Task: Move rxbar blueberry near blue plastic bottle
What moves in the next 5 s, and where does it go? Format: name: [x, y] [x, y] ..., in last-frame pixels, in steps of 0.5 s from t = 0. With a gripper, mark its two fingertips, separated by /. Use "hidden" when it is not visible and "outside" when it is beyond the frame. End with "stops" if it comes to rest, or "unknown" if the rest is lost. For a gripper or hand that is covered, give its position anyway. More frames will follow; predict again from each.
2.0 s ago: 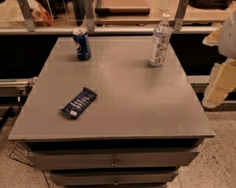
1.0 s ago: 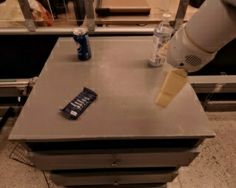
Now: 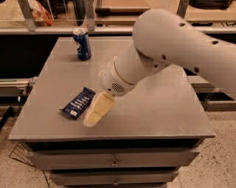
dark blue snack bar: [79, 103] [79, 103] [79, 103] [79, 103] [80, 101] [81, 100] [82, 99] [82, 98] [87, 94] [99, 82] [120, 55]
robot gripper: [87, 124]/[100, 75] [73, 120]/[91, 77] [67, 117]/[86, 80] [66, 115]/[83, 83] [67, 108]/[80, 87] [70, 103]/[77, 91] [71, 101]/[76, 93] [72, 100]/[76, 93] [76, 95]/[80, 90] [87, 82]/[90, 77] [107, 54]/[111, 47]

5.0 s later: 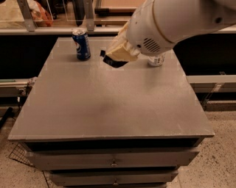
dark blue snack bar: [120, 55] [131, 81] [130, 112] [130, 112] [130, 112] [130, 112] [130, 112] [130, 112] [130, 111] [131, 110] [132, 110]
robot gripper: [107, 54]/[111, 47] [121, 55]/[125, 47] [129, 50]/[132, 43] [131, 63]/[133, 57] [132, 76]/[134, 70] [123, 114]/[134, 70] [117, 136]/[131, 75] [113, 143]/[127, 83] [114, 133]/[124, 93] [117, 120]/[122, 103] [120, 117]/[122, 106]

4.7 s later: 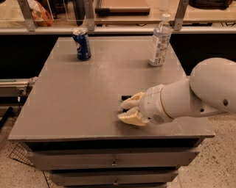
robot gripper: [119, 117]/[122, 105] [120, 117]/[122, 107] [121, 111]/[122, 104] [118, 93]/[119, 88] [111, 57]/[113, 51] [126, 65]/[128, 58] [138, 94]/[139, 71] [143, 126]/[147, 75] [138, 134]/[144, 80] [129, 133]/[138, 89] [126, 125]/[133, 98]

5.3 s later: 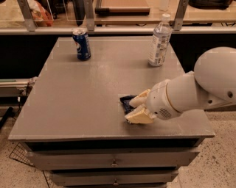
dark blue snack bar: [133, 109] [133, 109] [133, 109] [136, 100] [133, 100] [133, 100] [133, 100] [133, 100] [133, 100] [133, 101] [132, 104]
robot gripper: [126, 117]/[131, 104] [127, 117]/[130, 104] [127, 117]/[130, 105] [130, 88]/[132, 83] [130, 72]/[132, 67] [131, 73]/[134, 66] [132, 94]/[138, 83] [120, 113]/[143, 80] [111, 118]/[144, 80] [117, 110]/[137, 88] [123, 105]/[132, 95]

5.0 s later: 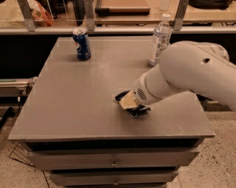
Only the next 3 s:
dark blue snack bar: [132, 104] [137, 94] [145, 81] [151, 69] [153, 64] [153, 67] [149, 74]
robot gripper: [123, 105]/[132, 95] [129, 93]/[136, 86] [137, 78]/[143, 73] [144, 66]/[149, 61] [147, 62]/[152, 57] [146, 66]/[154, 58] [142, 79]/[159, 57]

